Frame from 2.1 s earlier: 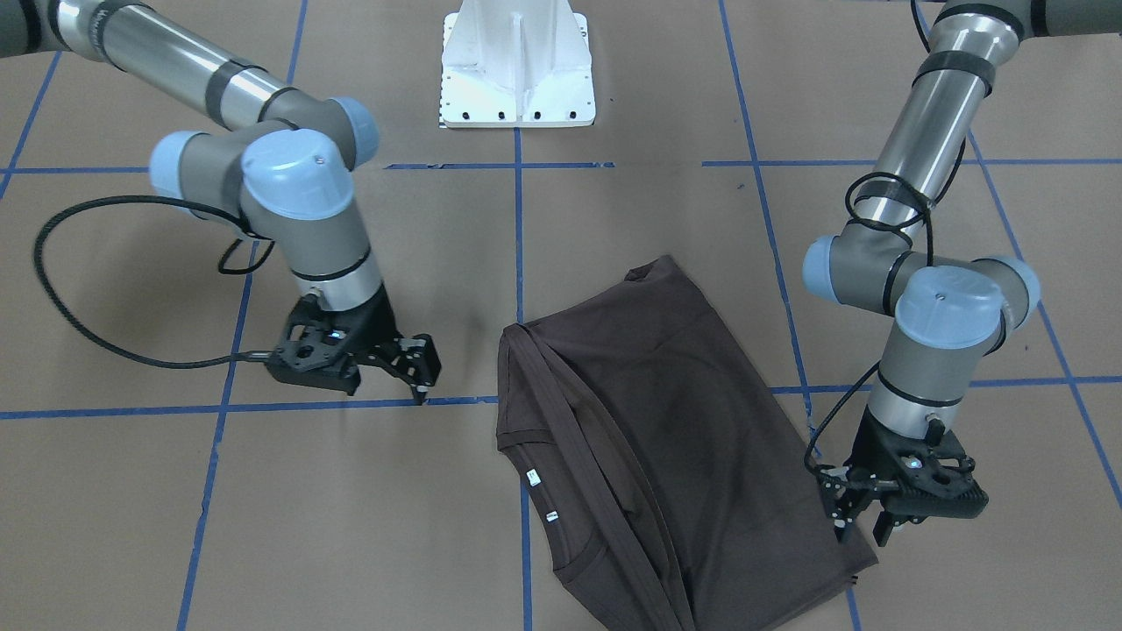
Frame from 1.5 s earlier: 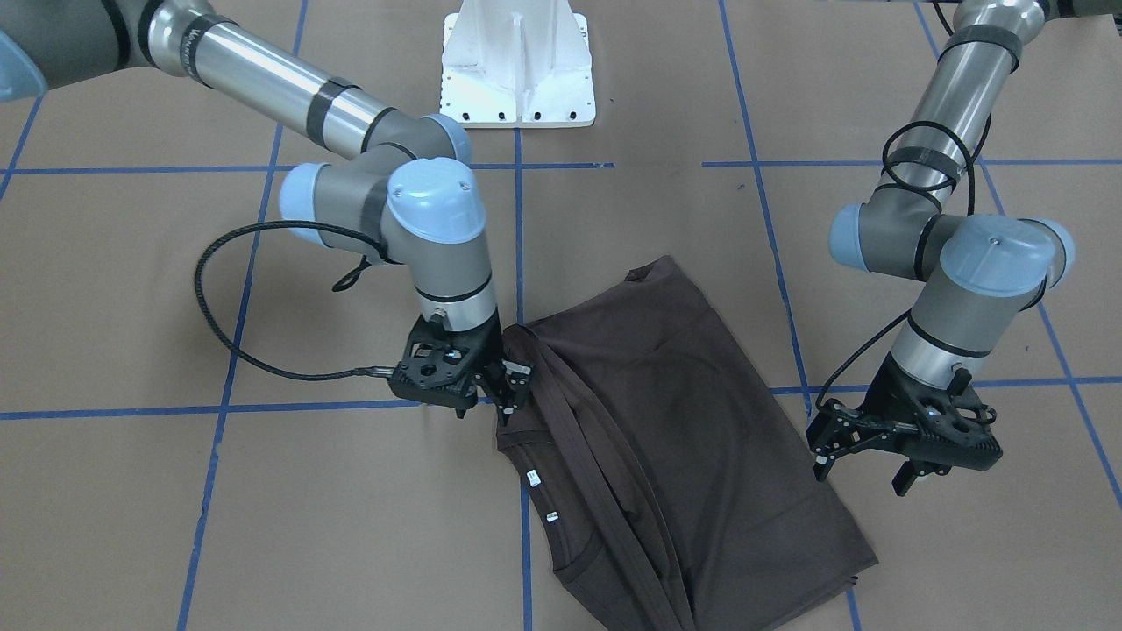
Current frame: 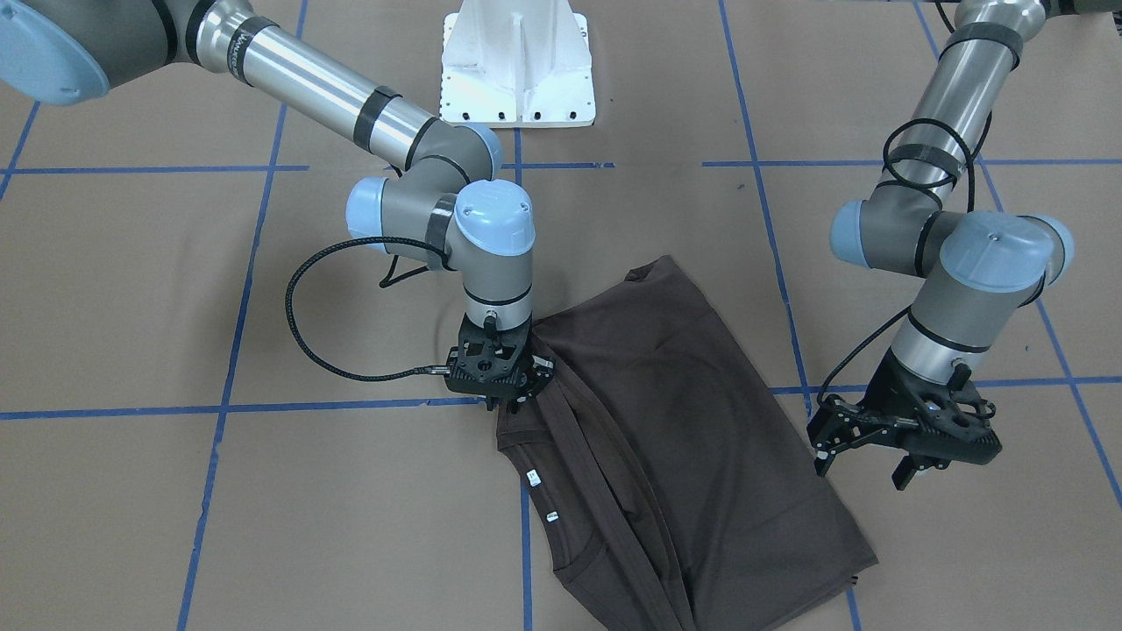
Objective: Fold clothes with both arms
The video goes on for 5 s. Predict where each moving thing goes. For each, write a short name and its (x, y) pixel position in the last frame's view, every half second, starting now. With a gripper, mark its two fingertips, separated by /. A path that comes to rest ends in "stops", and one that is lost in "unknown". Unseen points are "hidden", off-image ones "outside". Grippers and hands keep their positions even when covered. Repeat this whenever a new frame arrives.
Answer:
dark brown T-shirt: (666, 464) (661, 462) (657, 460) (575, 414) (509, 361) (488, 341) stops
robot's right gripper: (516, 408)/(495, 406) (510, 404)/(508, 404) (506, 401)/(506, 401) (436, 327)/(435, 327) (395, 226)/(394, 226) (400, 214)/(395, 214) (453, 197)/(418, 201) (465, 181)/(423, 187) (457, 174)/(429, 180) (443, 181)/(438, 182) (417, 183)/(417, 183)

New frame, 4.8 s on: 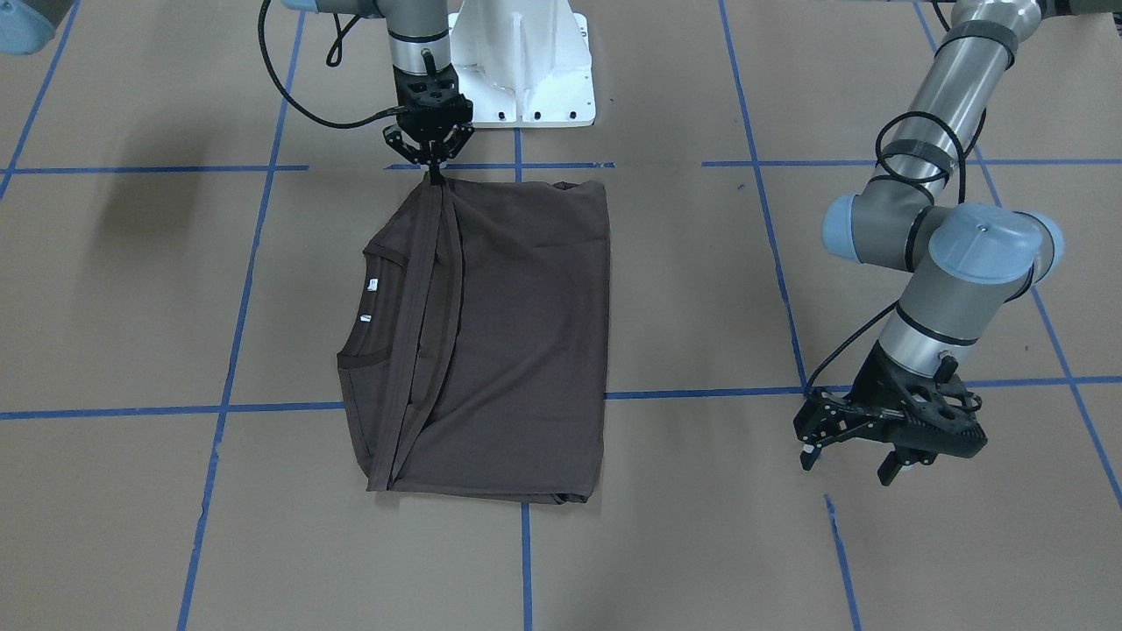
robot's left gripper: (878, 480)/(806, 465) (877, 480)/(805, 465) (876, 480)/(805, 465) (874, 478)/(803, 464) (872, 478)/(801, 463) (871, 477)/(800, 462) (870, 477)/(799, 462) (870, 477)/(799, 462) (868, 477)/(798, 461) (858, 472)/(788, 456) (764, 362)/(706, 347)
robot's right gripper: (434, 183)/(434, 183) (391, 181)/(391, 181) (384, 172)/(384, 172) (416, 167)/(383, 171) (440, 190)/(385, 205) (429, 206)/(403, 214) (421, 211)/(409, 214) (407, 213)/(407, 213) (377, 211)/(376, 211) (397, 197)/(363, 202) (404, 171)/(346, 182)

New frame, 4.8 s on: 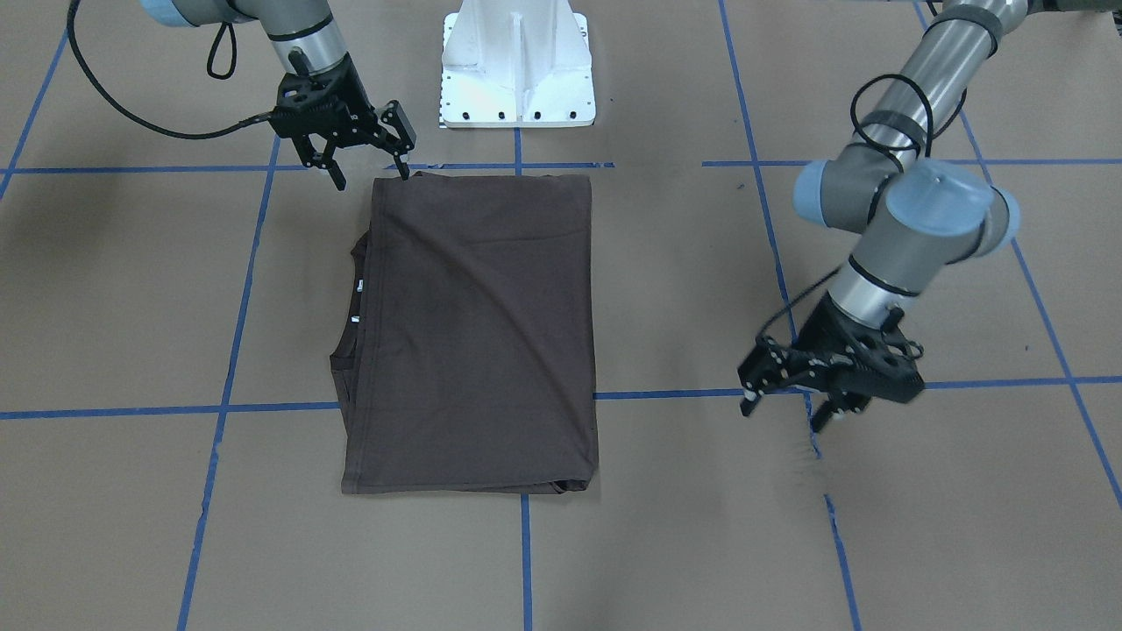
robot's left gripper: (811, 429)/(746, 413) (703, 276)/(653, 264) (625, 220)/(597, 217) (607, 204)/(580, 201) (598, 201)/(571, 198) (592, 202)/(565, 199) (587, 196)/(560, 192) (581, 193)/(558, 189) (568, 192)/(568, 192) stops
robot's right gripper: (405, 179)/(348, 189) (403, 166)/(345, 178) (403, 164)/(345, 175) (403, 164)/(344, 176) (403, 165)/(344, 176) (402, 165)/(343, 176) (402, 165)/(343, 176) (401, 166)/(342, 177) (400, 170)/(343, 178) (406, 180)/(373, 171) (437, 190)/(405, 176)

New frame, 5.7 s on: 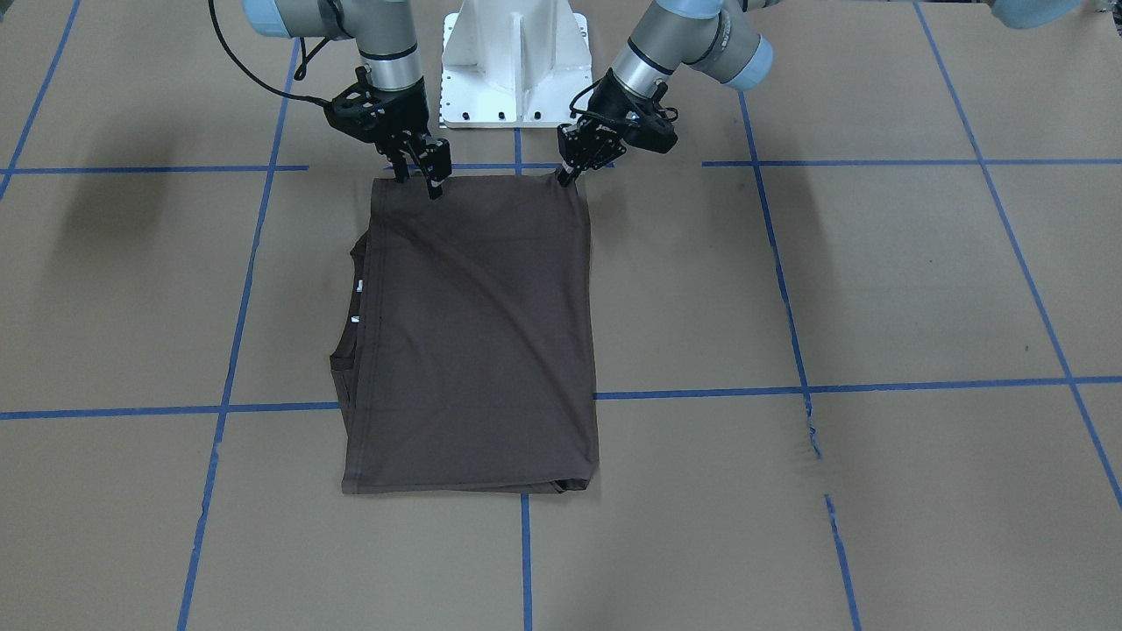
dark brown T-shirt: (473, 337) (473, 337) (473, 337) (473, 337) (473, 337) (473, 337) (484, 304) (498, 262) (507, 236) (509, 248) (512, 278)
robot's left gripper: (562, 186)/(561, 186) (563, 186)/(562, 186) (563, 186)/(562, 186) (563, 186)/(562, 186) (563, 186)/(562, 186) (563, 186)/(562, 186) (562, 185)/(561, 185) (574, 125)/(573, 125) (583, 67)/(582, 67) (575, 117)/(574, 116) (588, 183)/(586, 183)
robot's right gripper: (436, 198)/(405, 183) (432, 199)/(401, 184) (429, 201)/(397, 185) (428, 202)/(396, 187) (428, 206)/(403, 193) (425, 206)/(417, 202) (424, 205)/(422, 204) (432, 168)/(430, 167) (430, 101)/(429, 100) (445, 155)/(443, 155) (444, 223)/(442, 222)

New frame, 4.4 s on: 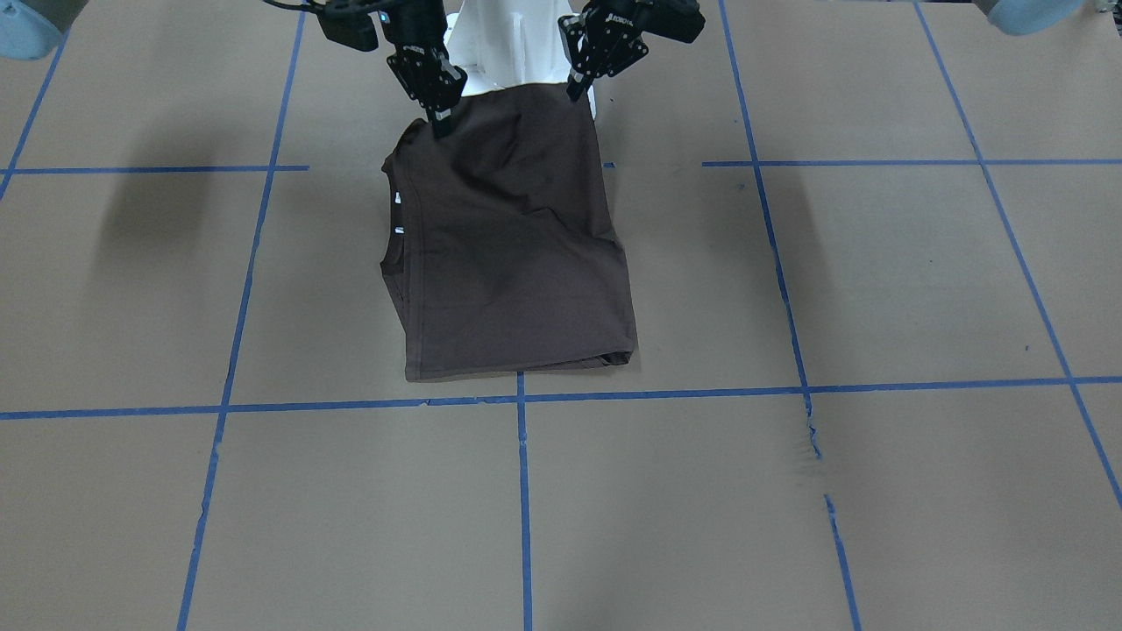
dark brown T-shirt: (508, 240) (511, 271) (512, 289) (512, 300) (512, 304) stops
robot's left gripper: (574, 100)/(573, 100) (583, 167)/(581, 167) (601, 238)/(600, 238) (607, 314)/(605, 314) (612, 340)/(611, 340) (615, 342)/(609, 342) (661, 323)/(613, 319) (679, 318)/(617, 311) stops
robot's right gripper: (443, 136)/(441, 136) (445, 209)/(443, 208) (447, 265)/(445, 264) (452, 300)/(450, 298) (452, 324)/(450, 323) (452, 334)/(444, 330) (494, 320)/(446, 305) (524, 286)/(463, 282) (517, 292)/(458, 291) (497, 333)/(435, 329) (467, 416)/(401, 411)

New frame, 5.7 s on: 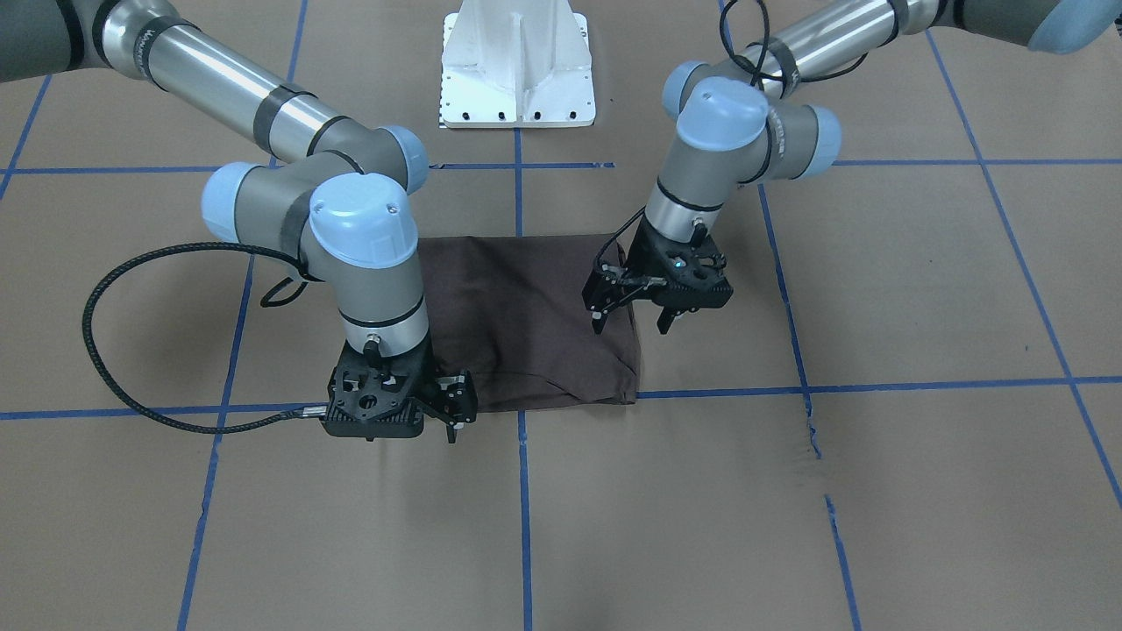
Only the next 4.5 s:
robot's left gripper: (658, 331)/(599, 329) (649, 360)/(590, 364) (675, 378)/(616, 383) (731, 401)/(668, 402) (797, 384)/(726, 375) (959, 279)/(879, 264) outside/(1060, 199) outside outside outside
robot's right gripper: (452, 436)/(378, 435) (433, 424)/(359, 425) (426, 425)/(352, 425) (421, 424)/(348, 424) (343, 401)/(266, 407) (105, 319)/(15, 338) outside outside outside outside

